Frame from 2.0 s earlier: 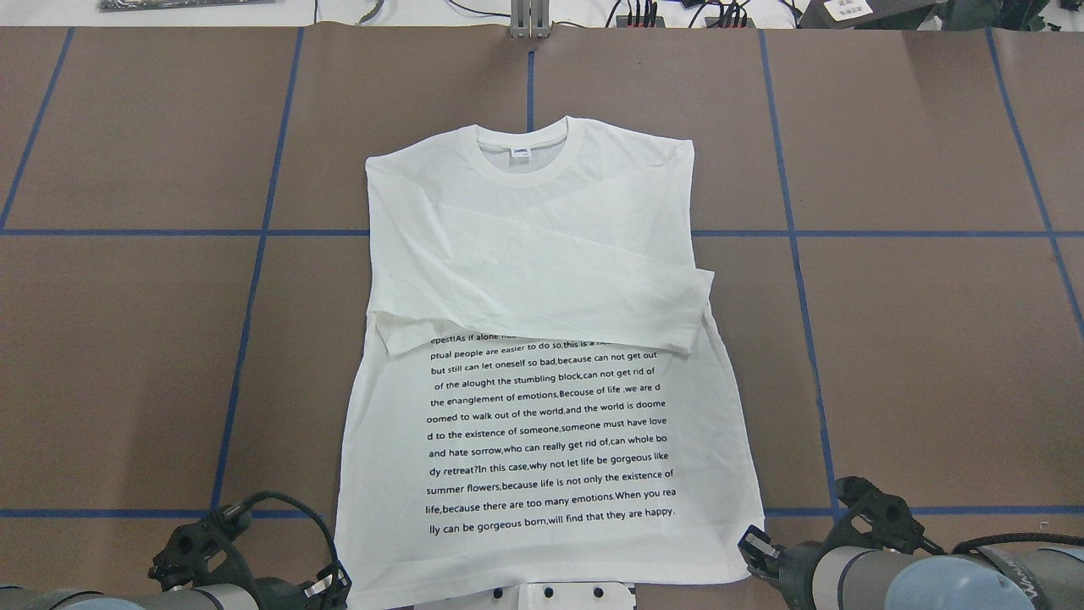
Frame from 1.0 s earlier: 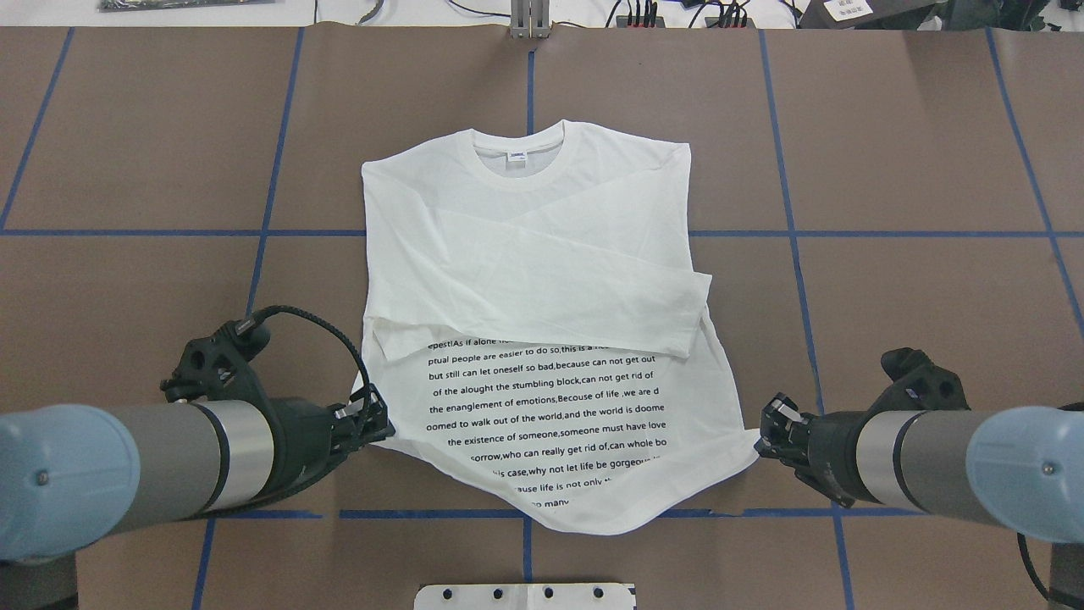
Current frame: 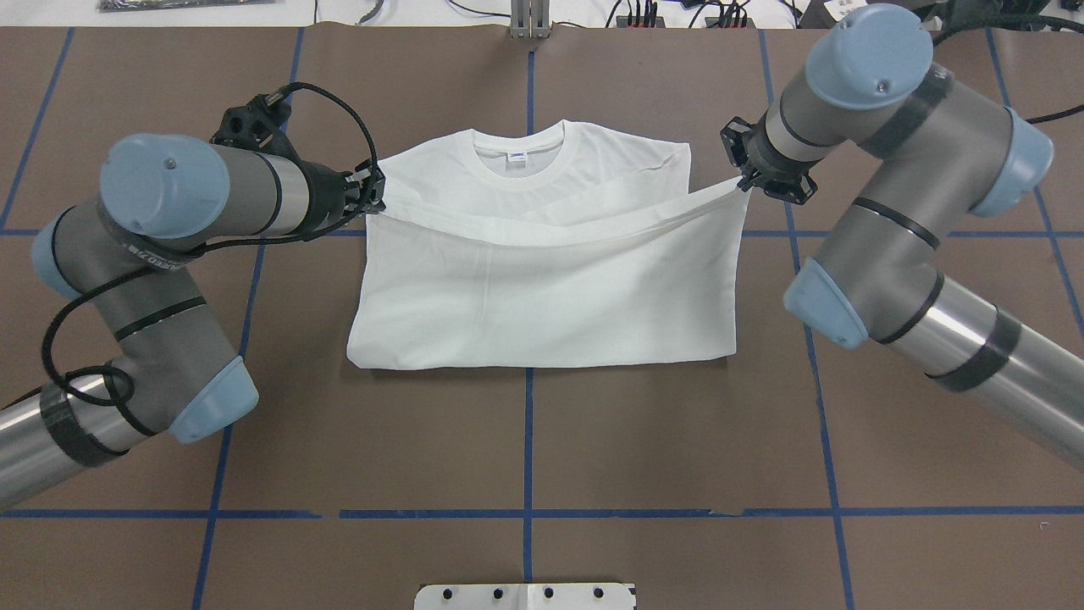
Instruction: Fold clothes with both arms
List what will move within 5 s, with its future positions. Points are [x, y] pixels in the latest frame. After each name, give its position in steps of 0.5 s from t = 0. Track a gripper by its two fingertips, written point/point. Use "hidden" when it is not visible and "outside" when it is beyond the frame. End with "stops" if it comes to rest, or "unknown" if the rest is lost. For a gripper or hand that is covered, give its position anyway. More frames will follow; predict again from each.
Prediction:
white printed T-shirt: [544, 254] [538, 245] [535, 240] [534, 239] [534, 239] [534, 239] [534, 239] [534, 239] [533, 239] [540, 246] [589, 290]
robot's left gripper: [378, 205]/[379, 204] [371, 174]/[373, 173] [361, 170]/[362, 169] [360, 170]/[361, 169] [346, 176]/[362, 166] [342, 178]/[361, 165] [341, 181]/[361, 168] [341, 182]/[362, 169] [344, 191]/[365, 175] [348, 226]/[368, 209] [346, 300]/[366, 283]
robot's right gripper: [743, 185]/[744, 186] [707, 149]/[708, 150] [691, 145]/[692, 146] [689, 146]/[690, 147] [673, 132]/[699, 154] [674, 192]/[713, 232] [693, 272]/[732, 316] [696, 290]/[733, 330] [704, 303]/[717, 317] [714, 310]/[715, 311] [751, 408]/[753, 410]

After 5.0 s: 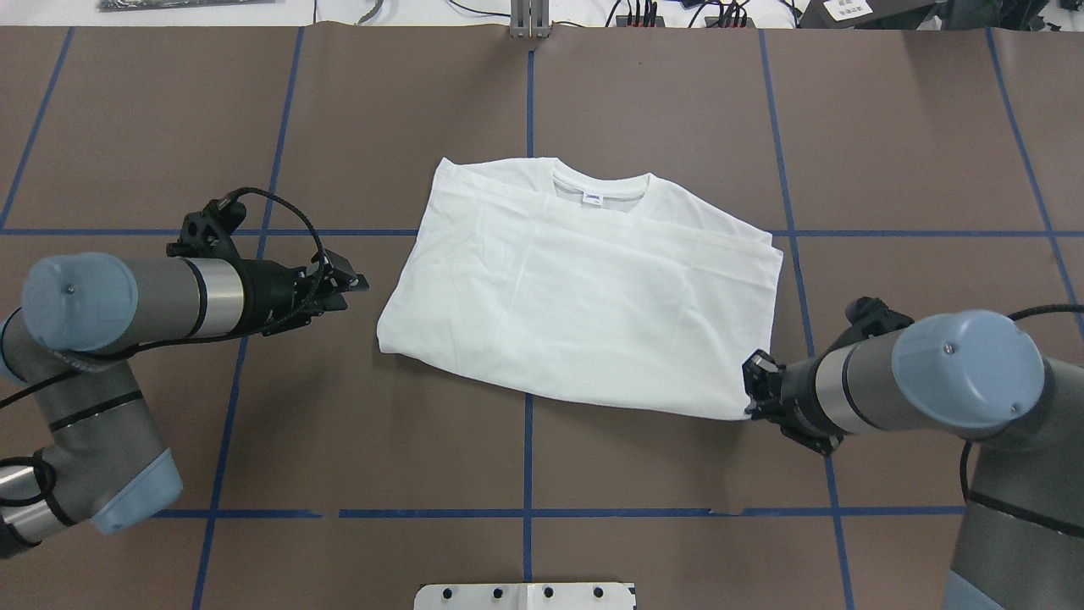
white printed T-shirt: [588, 288] [634, 380] [653, 422] [666, 451] [666, 451] [666, 451] [665, 449] [656, 433] [614, 374] [589, 339] [564, 305]
robot's left gripper: [345, 298]/[365, 281] [364, 361]/[385, 342] [415, 428]/[442, 404] [437, 466]/[467, 442] [440, 464]/[469, 441] [441, 453]/[465, 434] [455, 431]/[456, 430] [455, 384]/[456, 383] [443, 262]/[445, 261] [444, 174]/[445, 173] [446, 144]/[447, 143]
robot's right gripper: [751, 405]/[752, 406] [766, 560]/[768, 561] outside outside outside outside outside [747, 605]/outside [734, 516]/[791, 585] [695, 415]/[749, 477] [695, 367]/[750, 422]

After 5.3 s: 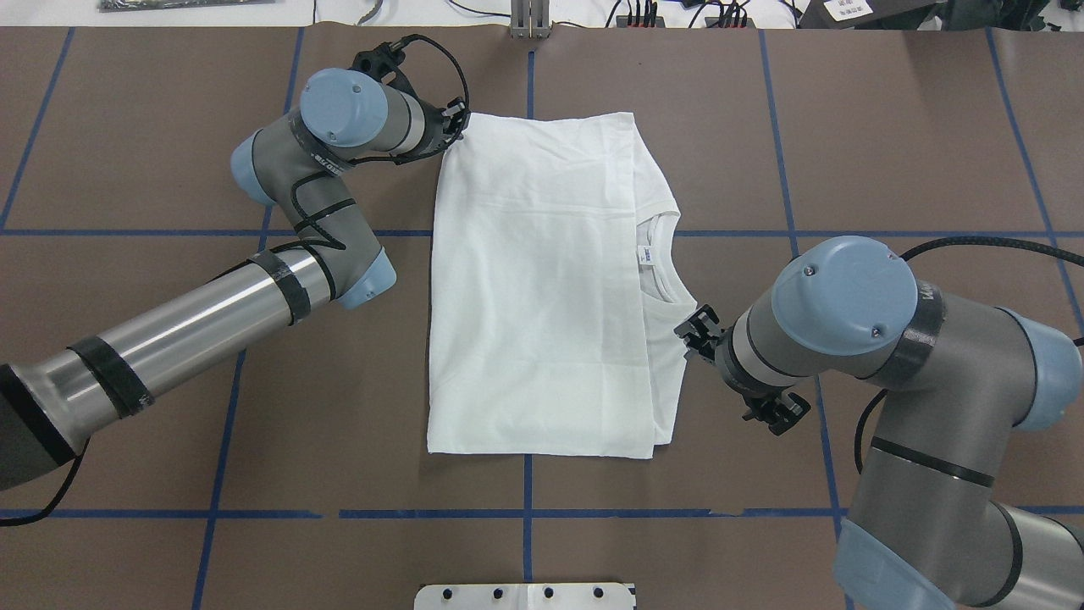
robot's left gripper: [450, 141]/[457, 136] [440, 157]/[460, 144] [419, 177]/[442, 161] [417, 181]/[440, 165] [415, 180]/[439, 163] [415, 180]/[440, 162] [415, 180]/[440, 162] [415, 180]/[440, 162] [416, 181]/[441, 162] [420, 280]/[443, 259] [419, 407]/[446, 384]
robot's right gripper: [692, 357]/[746, 411] [674, 348]/[726, 402] [653, 373]/[698, 428] [638, 399]/[674, 457] [640, 394]/[671, 452] [638, 391]/[667, 449] [636, 394]/[662, 445] [644, 412]/[653, 430] [646, 418]/[648, 422] [651, 419]/[653, 423] [652, 424]/[654, 429]

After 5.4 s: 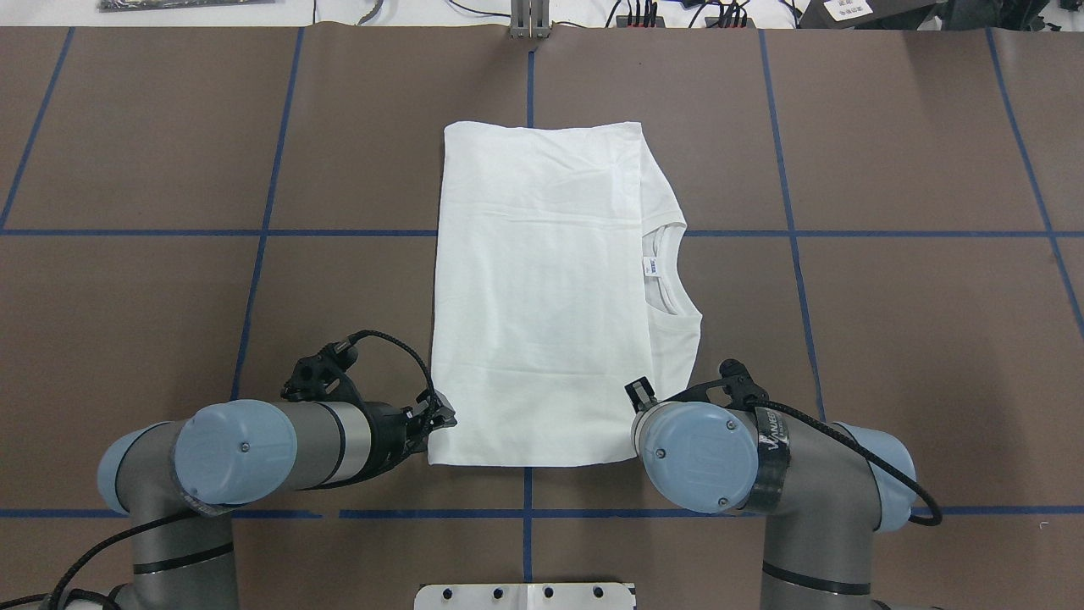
white printed T-shirt: [556, 297] [553, 304] [550, 311] [547, 318] [544, 378] [539, 378] [549, 337] [545, 318] [542, 300] [540, 288] [540, 288]
robot's left gripper: [423, 441]/[451, 418] [425, 454]/[451, 433] [435, 456]/[446, 446] [427, 463]/[428, 463] [403, 515]/[404, 514] [409, 471]/[411, 469] [445, 329]/[447, 328] [450, 268]/[451, 267] [431, 225]/[433, 224] [379, 184]/[411, 158] [339, 176]/[390, 149]
robot's right gripper: [651, 425]/[654, 430] [650, 425]/[652, 430] [648, 425]/[650, 429] [643, 435]/[645, 439] [646, 496]/[649, 501] [665, 456]/[668, 461] [645, 341]/[648, 346] [630, 270]/[633, 274] [617, 221]/[620, 225] [659, 136]/[693, 164] [728, 127]/[780, 160]

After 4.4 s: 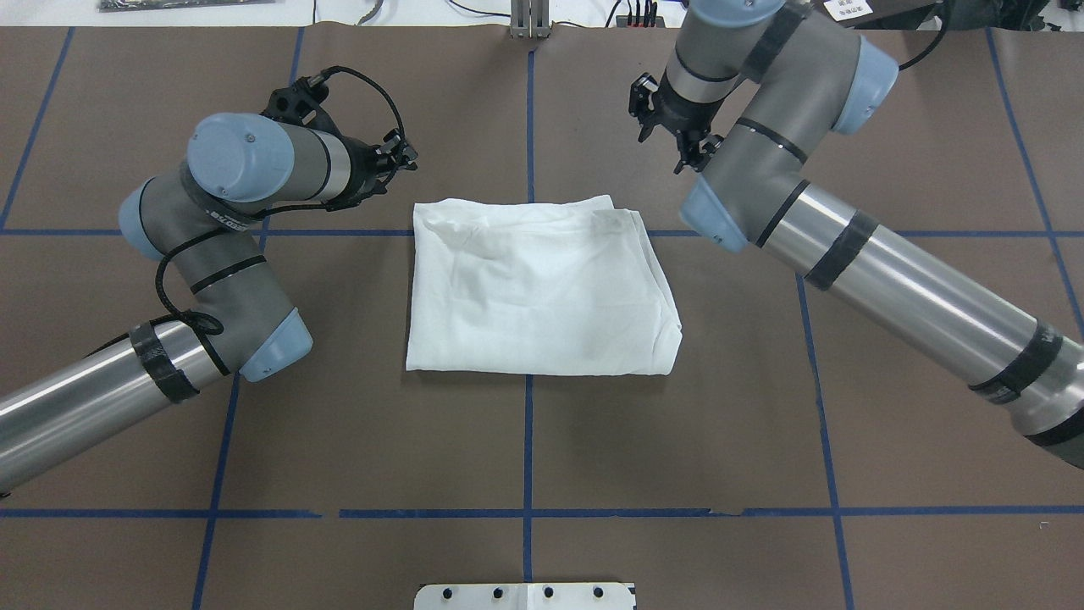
robot's left gripper: [386, 186]/[412, 166] [351, 177]/[400, 147] [246, 177]/[302, 170] [40, 156]/[97, 171] outside outside outside outside outside outside outside
robot's right gripper: [646, 146]/[675, 171] [713, 126]/[764, 160] [827, 137]/[887, 164] [1012, 157]/[1078, 172] outside outside outside stops

